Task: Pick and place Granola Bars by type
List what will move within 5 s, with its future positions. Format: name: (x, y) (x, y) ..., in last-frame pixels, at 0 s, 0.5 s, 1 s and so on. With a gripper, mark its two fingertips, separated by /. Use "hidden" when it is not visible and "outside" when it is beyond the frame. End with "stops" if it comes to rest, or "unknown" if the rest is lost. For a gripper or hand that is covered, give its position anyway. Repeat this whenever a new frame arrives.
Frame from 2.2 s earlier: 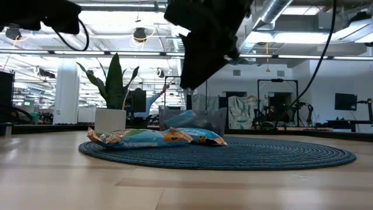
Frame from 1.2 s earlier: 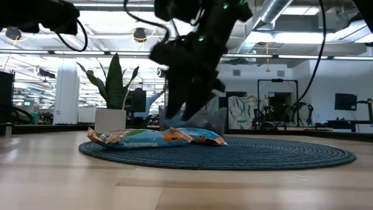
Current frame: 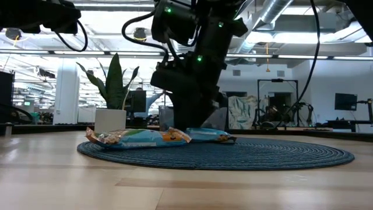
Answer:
blue and orange granola bar: (201, 135) (199, 112) (266, 74) hidden hidden hidden hidden hidden hidden hidden hidden
robot's left gripper: (80, 12)/(66, 9) (79, 13)/(66, 11) (80, 15)/(66, 12) (80, 11)/(67, 9) (80, 10)/(67, 8) (80, 10)/(67, 8) (80, 10)/(67, 8) (80, 11)/(67, 8) (80, 14)/(66, 12) (79, 21)/(65, 18) (78, 31)/(64, 27)
robot's right gripper: (176, 137)/(185, 136) (171, 120)/(172, 120) (218, 82)/(219, 82) outside outside outside outside outside (180, 45)/(180, 46) (147, 65)/(146, 68) (141, 105)/(139, 103)

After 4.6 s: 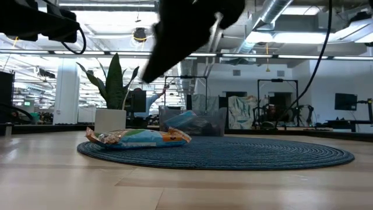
blue and orange granola bar: (139, 138) (139, 138) (141, 138) (144, 137) (159, 125) (216, 101) (307, 76) (357, 43) hidden hidden hidden
robot's left gripper: (79, 24)/(65, 21) (78, 31)/(64, 28) (78, 33)/(63, 30) (79, 34)/(66, 31) (79, 34)/(66, 31) (79, 34)/(66, 31) (80, 34)/(67, 32) (83, 25)/(70, 24) (83, 19)/(72, 17) stops
robot's right gripper: (146, 79)/(144, 80) (142, 108)/(140, 106) (145, 136)/(144, 132) (145, 133)/(145, 132) (155, 127)/(155, 127) (215, 97)/(215, 97) (303, 75)/(303, 75) outside outside outside outside

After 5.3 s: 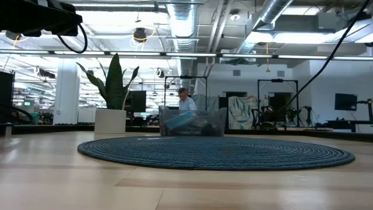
robot's left gripper: (82, 18)/(69, 16) outside outside outside outside outside (147, 2)/outside (127, 22)/(124, 19) (99, 28)/(96, 24) (96, 36)/(94, 32) (98, 49)/(95, 46)
robot's right gripper: outside outside outside outside outside outside (198, 7)/(198, 11) (242, 4)/(240, 8) (272, 18)/(268, 22) (286, 32)/(282, 36) (288, 40)/(283, 43)

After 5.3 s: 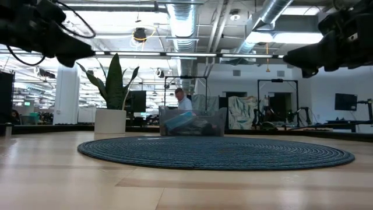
robot's left gripper: (96, 53)/(92, 49) (100, 49)/(94, 45) (95, 44)/(87, 39) (93, 40)/(84, 37) (95, 44)/(87, 40) (96, 46)/(89, 42) (97, 47)/(90, 42) (100, 50)/(95, 46) stops
robot's right gripper: (287, 54)/(283, 58) (289, 61)/(284, 64) (289, 52)/(284, 55) (301, 35)/(295, 38) (308, 41)/(301, 44) (305, 44)/(299, 47) stops

